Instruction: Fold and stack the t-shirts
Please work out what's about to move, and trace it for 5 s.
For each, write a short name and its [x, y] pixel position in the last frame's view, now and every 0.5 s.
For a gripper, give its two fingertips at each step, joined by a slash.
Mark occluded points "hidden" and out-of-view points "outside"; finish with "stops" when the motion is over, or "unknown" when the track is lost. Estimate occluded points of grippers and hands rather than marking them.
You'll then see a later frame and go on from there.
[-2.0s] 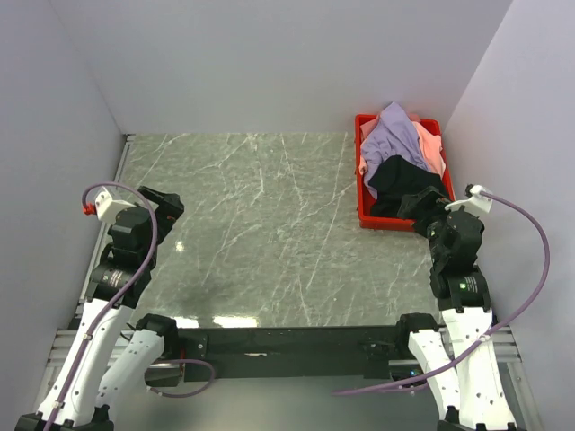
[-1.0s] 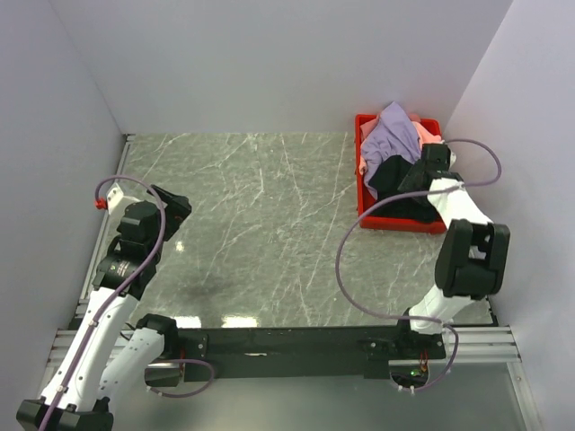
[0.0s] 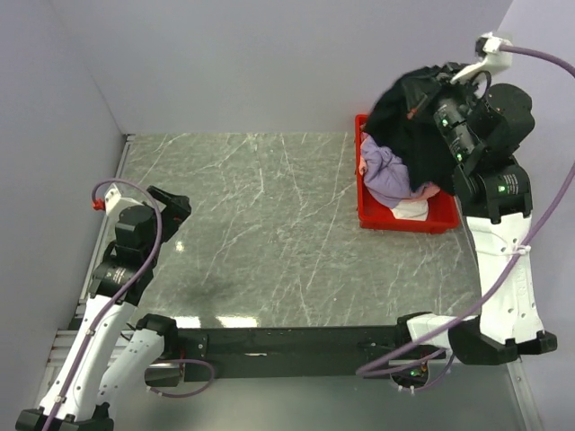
black t-shirt: [415, 127] [275, 194] [266, 221] [266, 222] [266, 222] [266, 222] [266, 222] [264, 224] [265, 222] [270, 206] [245, 183]
robot's left gripper: [165, 220]/[186, 197] [154, 229]/[174, 204] [171, 234]/[192, 210] [175, 229]/[194, 206] [186, 214]/[198, 201] [195, 210]/[195, 210] [195, 224]/[195, 224] [188, 220]/[188, 220] [185, 219]/[185, 219] [163, 173]/[163, 173] [110, 114]/[110, 114]
robot's right gripper: [407, 77]/[407, 77] [303, 147]/[311, 145] [299, 208]/[324, 201] [246, 273]/[265, 260] [245, 270]/[263, 261] [247, 267]/[265, 259] [254, 270]/[270, 264] [265, 275]/[279, 270] [274, 273]/[274, 273] [320, 186]/[320, 186] [377, 117]/[377, 117]

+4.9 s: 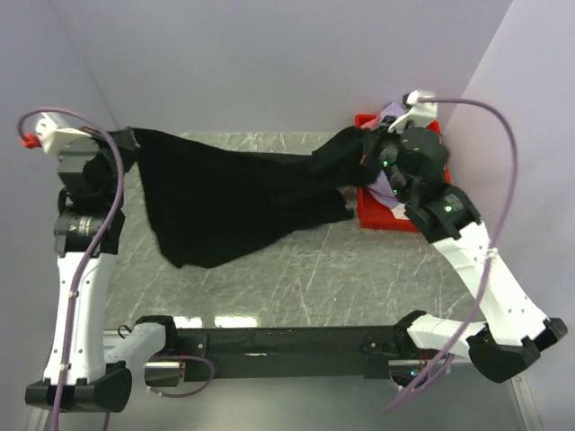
black t-shirt: [238, 190] [265, 162] [244, 202] [240, 219] [251, 236] [257, 248] [257, 248] [249, 238] [240, 227] [238, 222] [238, 222]
robot's left gripper: [129, 129]/[129, 129] [41, 105]/[41, 105] outside [81, 84]/[81, 84] [138, 168]/[161, 152] [144, 192]/[166, 172] [163, 218]/[184, 199] [163, 200]/[184, 183] [164, 179]/[184, 163] [164, 176]/[183, 159] [147, 199]/[168, 178]
robot's right gripper: [366, 133]/[366, 133] [428, 94]/[428, 94] [508, 93]/[508, 93] [379, 54]/[379, 54] [305, 131]/[327, 127] [296, 160]/[319, 157] [303, 189]/[325, 187] [305, 184]/[325, 184] [304, 165]/[322, 167] [310, 158]/[327, 161] [306, 152]/[325, 153]

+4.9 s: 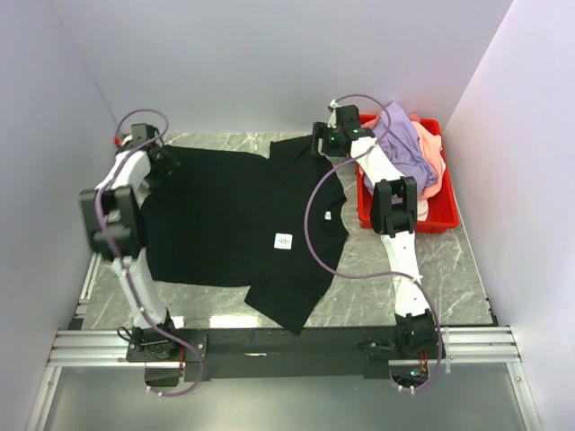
robot's left gripper: [153, 193]/[173, 174] [129, 271]/[139, 243] [122, 276]/[125, 256] [122, 272]/[125, 260] [122, 263]/[122, 263] [118, 261]/[118, 261] [119, 262]/[119, 262] [118, 262]/[118, 262] [119, 260]/[119, 260] [120, 265]/[120, 265] [122, 267]/[122, 267]
robot's right gripper: [308, 153]/[326, 154] [294, 156]/[317, 151] [294, 188]/[317, 184] [297, 193]/[320, 189] [297, 204]/[321, 199] [267, 303]/[281, 284] [280, 332]/[288, 316] [283, 338]/[290, 324] [287, 329]/[287, 329] [304, 338]/[304, 338] [307, 303]/[307, 303]

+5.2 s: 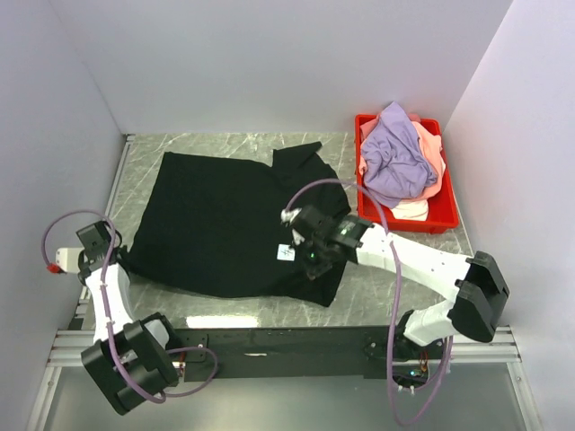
black t-shirt: [241, 225] [244, 213] [244, 209] [244, 206] [244, 206] [244, 207] [243, 215] [241, 234] stops
robot's left gripper: [122, 262]/[122, 262] [128, 228]/[128, 228] [135, 216]/[135, 216] [142, 207]/[142, 207] [139, 202]/[153, 177] [157, 210]/[173, 188] [154, 235]/[171, 212] [143, 270]/[159, 245] [137, 251]/[152, 225] [127, 208]/[142, 182] [132, 196]/[146, 181]
robot's right gripper: [307, 274]/[307, 274] [319, 229]/[319, 229] [323, 208]/[323, 208] [322, 199]/[322, 199] [314, 185]/[331, 179] [297, 230]/[316, 224] [301, 258]/[319, 253] [309, 271]/[328, 266] [315, 247]/[337, 242] [290, 168]/[314, 164] [285, 151]/[310, 147]

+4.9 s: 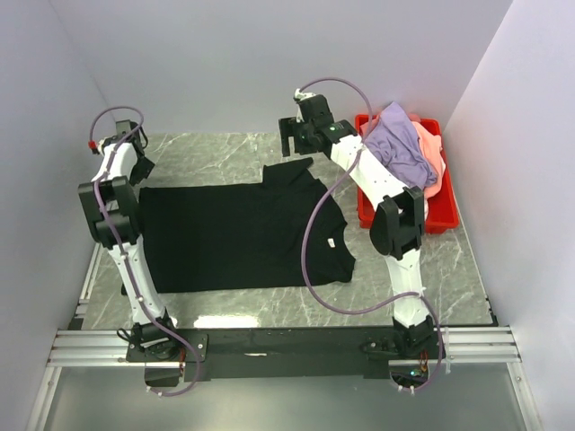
robot's left gripper: [130, 195]/[145, 178] [138, 195]/[145, 188] [142, 192]/[142, 192] [144, 195]/[144, 195] stops
robot's right gripper: [284, 151]/[309, 147] [283, 153]/[308, 149] [273, 148]/[297, 145] [275, 165]/[297, 165] [285, 176]/[294, 176] [289, 177]/[289, 177] [289, 159]/[293, 159] [297, 154]/[307, 157] [295, 164]/[302, 167] [289, 173]/[289, 173] [292, 163]/[292, 163]

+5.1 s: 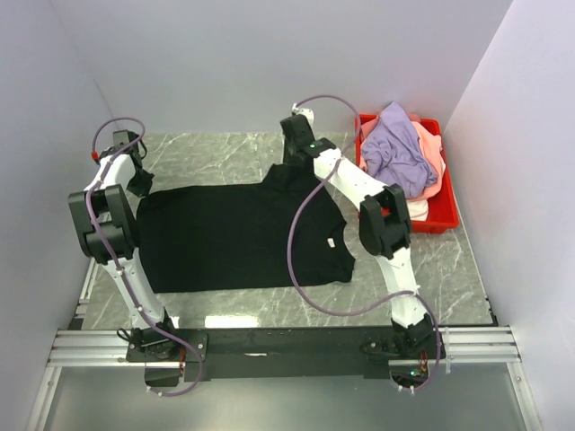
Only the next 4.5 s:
black t-shirt: [241, 234] [241, 236] [240, 240] [239, 249] stops
robot's left gripper: [147, 194]/[147, 194] [148, 203]/[148, 203] [142, 213]/[142, 213] [131, 227]/[131, 227] [127, 230]/[127, 230] [118, 246]/[131, 219] [141, 228]/[157, 202] [149, 242]/[166, 219] stops
robot's right gripper: [292, 158]/[292, 158] [300, 176]/[300, 176] [310, 192]/[310, 192] [314, 210]/[314, 210] [313, 233]/[313, 233] [298, 261]/[313, 256] [282, 231]/[302, 227] [275, 240]/[294, 235] [264, 275]/[281, 264] [284, 234]/[303, 229]

